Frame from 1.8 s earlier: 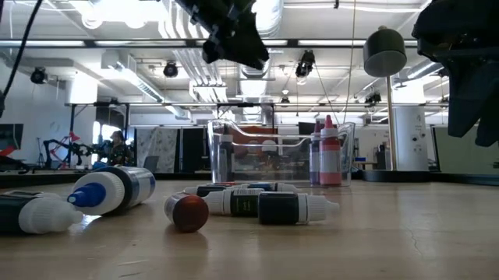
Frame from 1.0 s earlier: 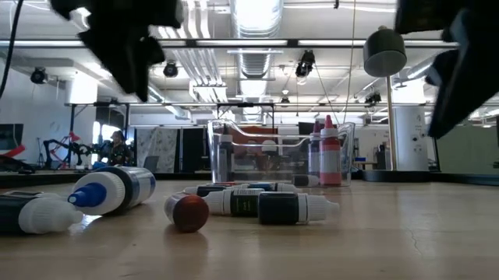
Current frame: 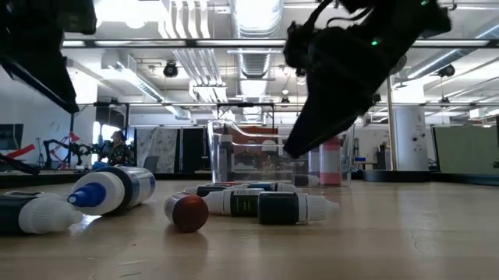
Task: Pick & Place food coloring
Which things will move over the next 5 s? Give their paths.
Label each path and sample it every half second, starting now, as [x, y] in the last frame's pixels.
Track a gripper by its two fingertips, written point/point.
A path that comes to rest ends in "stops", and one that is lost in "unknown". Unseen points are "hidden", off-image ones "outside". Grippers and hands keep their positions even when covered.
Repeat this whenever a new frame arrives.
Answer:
large blue food coloring bottle: [115, 190] [115, 190] [115, 190] [115, 190] [115, 190] [115, 190] [115, 190] [115, 190] [115, 190] [141, 189] [164, 189]
small dark bottle with white cap: [272, 191] [272, 191] [272, 191] [270, 189] [265, 185] [261, 180] stops
small dark bottle with white cap: [30, 215] [30, 215] [30, 215] [30, 215] [30, 215] [30, 215] [30, 215] [30, 215] [30, 215] [15, 217] [6, 219]
small dark bottle with white cap: [33, 206] [33, 206] [33, 206] [33, 206] [33, 206] [33, 206] [33, 206] [33, 206] [33, 206] [47, 208] [56, 209]
robot's left gripper: [76, 107]/[75, 100] [75, 108]/[76, 99] [77, 107]/[78, 98] [77, 107]/[78, 97] [81, 104]/[83, 94] [88, 101]/[91, 90] [78, 113]/[79, 95] [61, 124]/[65, 104] outside [99, 202]/[95, 194] [162, 189]/[166, 181]
robot's right gripper: [288, 154]/[291, 157] [276, 188]/[277, 184] [266, 205]/[270, 201] [275, 201]/[277, 200] [258, 103]/[262, 103] [263, 76]/[275, 82] [287, 65]/[298, 77] [351, 90]/[368, 106] [348, 88]/[369, 116] [288, 70]/[317, 104] [290, 83]/[318, 115]

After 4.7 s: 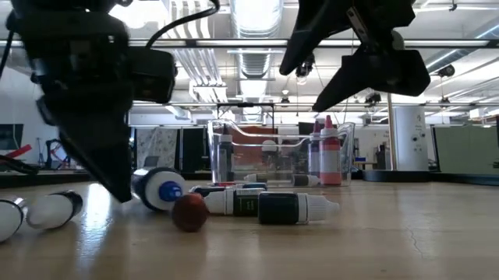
large blue food coloring bottle: [158, 189] [168, 189] [177, 189] [192, 188] [182, 189] [97, 190] [83, 190] [92, 189] [101, 189] [114, 188] [134, 186]
small red bottle with white cap: [189, 212] [194, 212] [198, 213] [213, 212] [200, 213] [208, 211] [212, 209] stops
small navy bottle with white cap: [209, 195] [214, 196] [220, 196] [226, 196] stops
small dark bottle with white cap: [5, 219] [7, 219] [9, 220] [9, 220] [9, 220] [8, 221] [14, 220] stops
robot's left gripper: [135, 195]/[135, 187] [168, 188]/[172, 180] [138, 193]/[135, 185] [191, 160]/[193, 146] [218, 157]/[226, 147] [164, 188]/[167, 186] [126, 135]/[117, 127] [64, 161]/[25, 163] [93, 166]/[61, 173] [95, 187]/[68, 194] [116, 179]/[99, 186]
robot's right gripper: [285, 76]/[315, 109] [299, 103]/[329, 131] [276, 80]/[305, 121] [267, 96]/[295, 129] [284, 100]/[313, 132] [287, 100]/[316, 132] [293, 107]/[320, 136] [288, 96]/[305, 124] [248, 76]/[257, 99] [173, 118]/[195, 129] [167, 151]/[187, 153]

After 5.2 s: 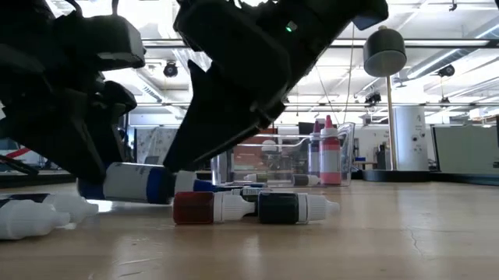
large blue food coloring bottle: [143, 184] [149, 180] [154, 177] [154, 173] [163, 138] [214, 100] [298, 89] [440, 95] hidden hidden hidden
robot's left gripper: [122, 176]/[106, 182] [130, 171]/[117, 177] [134, 167]/[122, 173] [130, 169]/[117, 175] [137, 135]/[129, 136] [150, 104]/[148, 106] [169, 68]/[172, 67] [161, 78]/[166, 76] [155, 90]/[160, 89] [154, 93]/[158, 93] [153, 93]/[157, 94]
robot's right gripper: [172, 167]/[189, 164] [184, 183]/[196, 176] [185, 185]/[196, 179] [192, 184]/[196, 182] [195, 135]/[199, 136] [238, 97]/[243, 101] [314, 80]/[317, 80] [467, 56]/[465, 63] outside outside outside

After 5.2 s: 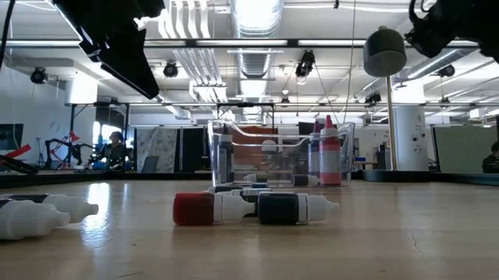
large blue food coloring bottle: hidden hidden hidden hidden [465, 121] [342, 65] [270, 83] [254, 108] [238, 134] [236, 154] [255, 167]
robot's left gripper: [154, 93]/[158, 93] [154, 93]/[158, 93] [152, 95]/[156, 95] [152, 95]/[156, 95] [152, 95]/[156, 95] [145, 99]/[151, 97] [130, 77]/[140, 68] [104, 86]/[114, 74] [98, 90]/[107, 76] [98, 84]/[103, 71] [97, 84]/[102, 71]
robot's right gripper: outside outside outside outside [473, 79]/[481, 84] [342, 31]/[347, 36] [270, 66]/[276, 69] [237, 100]/[244, 104] [229, 113]/[239, 117] [219, 112]/[231, 117] [250, 127]/[259, 130]

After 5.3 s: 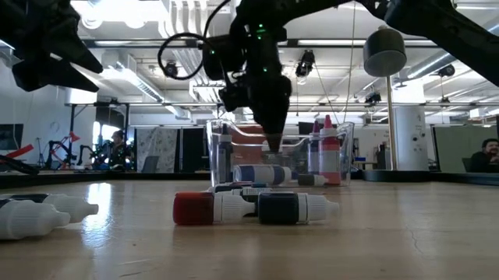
large blue food coloring bottle: [267, 175] [270, 175] [272, 175] [266, 165] [271, 127] [342, 95] hidden hidden hidden hidden hidden
robot's right gripper: [275, 150]/[274, 152] [277, 172]/[271, 173] [278, 178]/[274, 179] [266, 173]/[263, 174] [266, 123]/[266, 125] [313, 62]/[321, 76] outside outside outside outside outside

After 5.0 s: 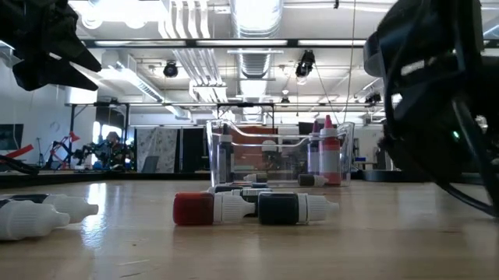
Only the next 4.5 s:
robot's right gripper: outside outside outside outside outside outside outside outside [367, 32]/[378, 38] [281, 62]/[290, 66]

